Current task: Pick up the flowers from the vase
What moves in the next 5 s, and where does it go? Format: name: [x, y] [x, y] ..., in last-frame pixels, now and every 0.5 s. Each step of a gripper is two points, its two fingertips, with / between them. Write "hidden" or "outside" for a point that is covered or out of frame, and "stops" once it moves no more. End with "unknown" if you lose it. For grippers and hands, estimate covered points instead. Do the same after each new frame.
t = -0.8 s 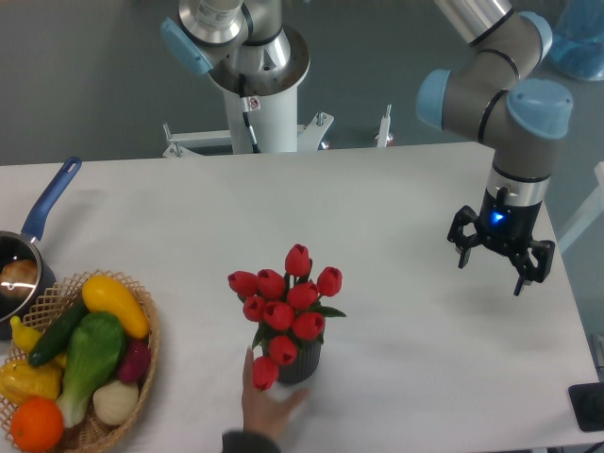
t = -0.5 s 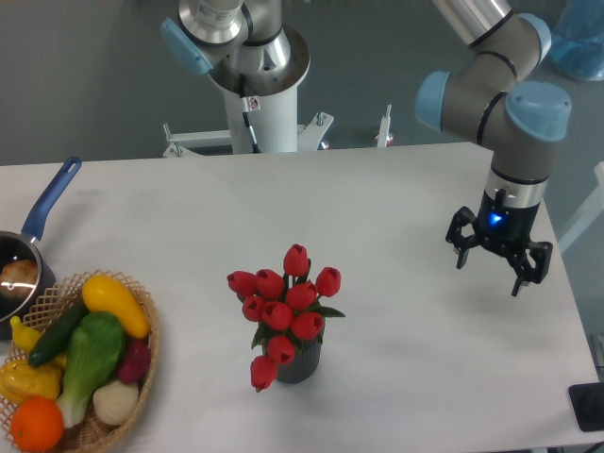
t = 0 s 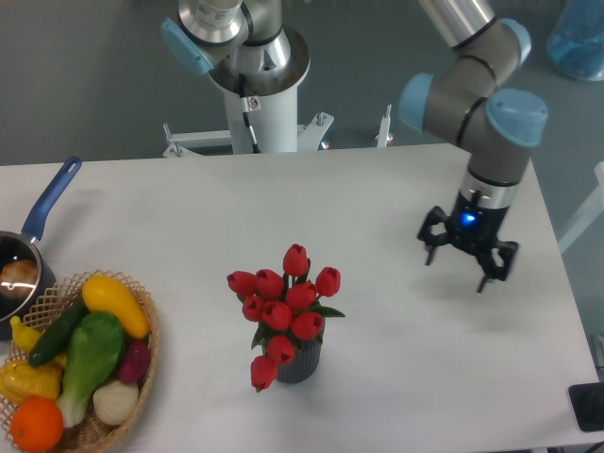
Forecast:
red tulip bouquet: [286, 313] [286, 313] [286, 313] [286, 313] [286, 313] [286, 313] [288, 310] [291, 307] [298, 298] [321, 273] [344, 248]
gripper: [479, 286]/[432, 263] [401, 262]/[357, 235] [354, 278]/[309, 246] [348, 282]/[300, 247] [352, 315]/[304, 277] [333, 324]/[287, 282] [299, 319]/[285, 306] [302, 308]/[302, 308] [291, 281]/[291, 281] [287, 254]/[287, 254] [330, 239]/[330, 239]

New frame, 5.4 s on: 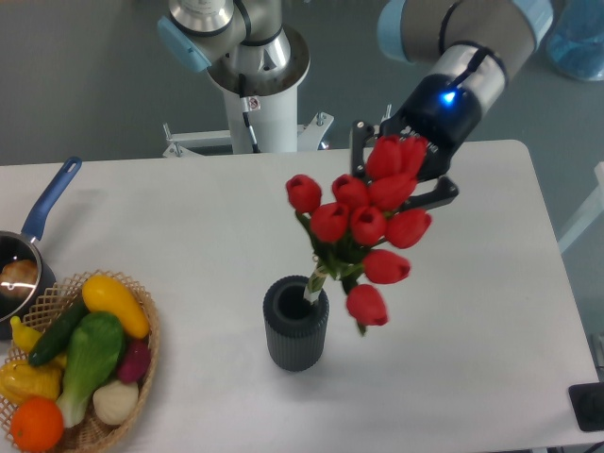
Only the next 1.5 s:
red tulip bouquet: [362, 228] [449, 226] [479, 286] [480, 310]
gripper: [355, 224]/[355, 224] [440, 216]/[440, 216] [482, 273]/[482, 273] [483, 288]/[483, 288]

